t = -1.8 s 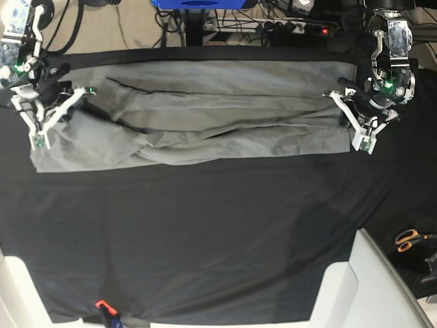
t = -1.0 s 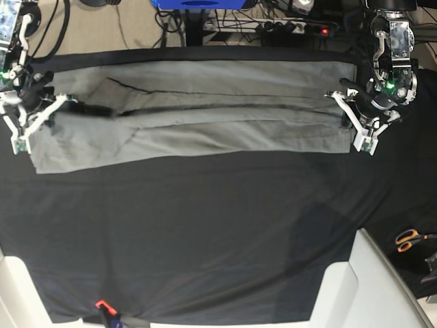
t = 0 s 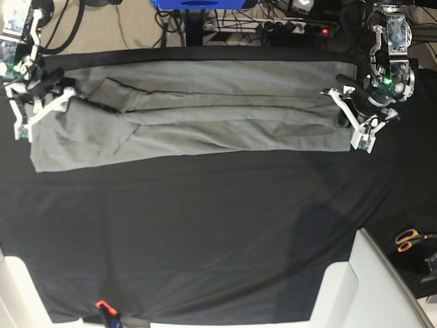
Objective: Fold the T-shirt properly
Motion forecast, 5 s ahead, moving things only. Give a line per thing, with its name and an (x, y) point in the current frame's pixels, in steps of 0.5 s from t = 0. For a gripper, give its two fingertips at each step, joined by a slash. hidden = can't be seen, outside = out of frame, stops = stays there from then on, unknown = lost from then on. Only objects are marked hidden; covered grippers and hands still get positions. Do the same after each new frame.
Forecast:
grey T-shirt: (189, 111) (189, 111) (189, 111) (189, 111) (189, 111) (189, 111) (187, 111) (184, 111) (178, 112) (167, 112) (166, 112)
robot's left gripper: (345, 124)/(340, 123) (385, 158)/(349, 152) (383, 110)/(358, 111) (362, 101)/(338, 104) (356, 117)/(334, 122) (341, 111)/(339, 112) (368, 118)/(365, 118) (343, 130)/(340, 129) (261, 117)/(257, 116) (222, 116)/(219, 115) (210, 118)/(206, 117)
robot's right gripper: (63, 114)/(43, 110) (32, 148)/(12, 138) (51, 131)/(30, 125) stops

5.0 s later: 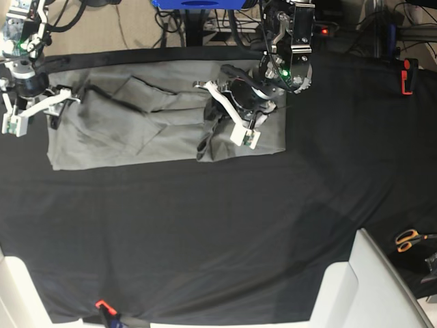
robot's left gripper: (210, 118)/(206, 117) (204, 124)/(198, 122) (162, 129)/(135, 110) (244, 149)/(244, 149) (397, 118)/(397, 118) (332, 114)/(332, 114) (235, 101)/(235, 101) (199, 89)/(199, 89) (246, 140)/(246, 140) (394, 89)/(394, 89) (390, 76)/(390, 76)
robot's right gripper: (53, 131)/(32, 125) (53, 131)/(32, 125) (53, 132)/(31, 126) (127, 123)/(102, 128) (234, 111)/(233, 111) (213, 127)/(212, 127) (75, 137)/(75, 137) (72, 134)/(72, 134) (80, 133)/(79, 133) (178, 152)/(163, 157) (200, 149)/(170, 159)

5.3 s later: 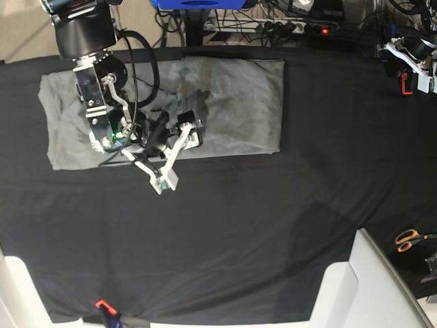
robot's right gripper: (199, 147)/(170, 155) (194, 149)/(174, 155) (187, 149)/(178, 152) (182, 153)/(182, 154) (182, 161)/(182, 161) (161, 187)/(133, 188) (39, 146)/(21, 140) (33, 137)/(17, 121) (65, 121)/(41, 113) (72, 122)/(46, 117) (43, 131)/(26, 115)

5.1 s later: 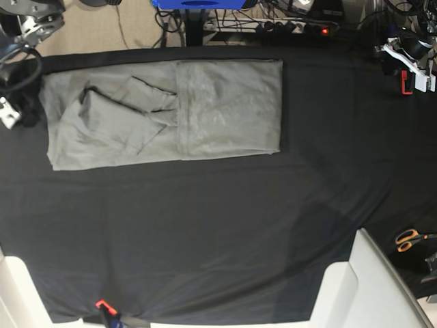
grey T-shirt: (164, 111) (164, 111) (164, 111) (164, 111) (164, 111) (164, 111) (164, 111) (164, 111) (168, 111) (187, 111) (201, 111)
robot's left gripper: (386, 74)/(386, 74) (386, 74)/(386, 74) (382, 74)/(382, 74) (369, 78)/(369, 78) (364, 71)/(364, 71) (362, 74)/(362, 74) (349, 120)/(349, 120) (353, 116)/(353, 116) (370, 105)/(370, 105) stops
robot's right gripper: (32, 124)/(19, 105) (41, 124)/(30, 104) (67, 134)/(52, 118) (83, 135)/(67, 121) (82, 130)/(71, 120) (88, 129)/(75, 120) (85, 120)/(82, 117) (74, 123)/(72, 122) (89, 140)/(85, 140) (152, 140)/(148, 140) (185, 128)/(181, 128)

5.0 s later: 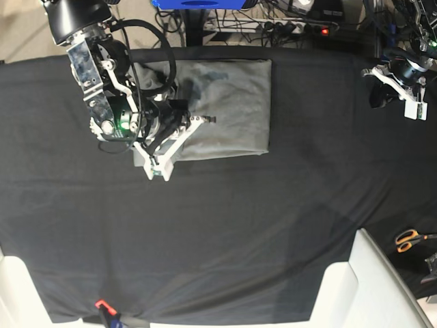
grey T-shirt: (201, 111) (205, 110) (209, 110) stops
robot's left gripper: (373, 106)/(373, 106) (373, 108)/(373, 108) (372, 107)/(372, 107) (372, 107)/(372, 107) (372, 107)/(372, 107) (372, 104)/(372, 104) (372, 104)/(372, 104) (371, 108)/(371, 108) (347, 114)/(336, 113) (288, 113)/(264, 109) (257, 123)/(235, 121)
robot's right gripper: (185, 128)/(181, 128) (205, 119)/(201, 118) (225, 105)/(221, 105) (219, 126)/(215, 126) (234, 124)/(217, 124) (255, 120)/(232, 122) (278, 121)/(257, 128) (234, 144)/(220, 145) (131, 153)/(130, 153) (133, 144)/(132, 144) (127, 139)/(127, 138)

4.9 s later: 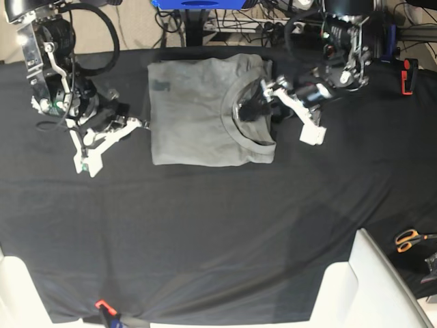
grey T-shirt: (211, 111) (211, 111) (210, 113) (212, 126) (207, 134) (192, 141) (191, 143) (195, 149) stops
robot's left gripper: (264, 121)/(242, 119) (247, 126)/(225, 123) (231, 127)/(227, 126) (221, 144)/(219, 140) (209, 156)/(210, 151) (181, 161)/(181, 156) (184, 164)/(184, 159) (191, 177)/(192, 164) (190, 205)/(192, 171) (186, 269)/(177, 234) (276, 182)/(276, 181)
robot's right gripper: (127, 139)/(126, 139) (127, 139)/(127, 139) (81, 142)/(81, 142) (83, 140)/(83, 139) (82, 141)/(82, 141) (74, 135)/(74, 135) (74, 137)/(74, 137) (74, 136)/(74, 136) (75, 131)/(75, 131) (89, 130)/(89, 130) (92, 131)/(92, 130)

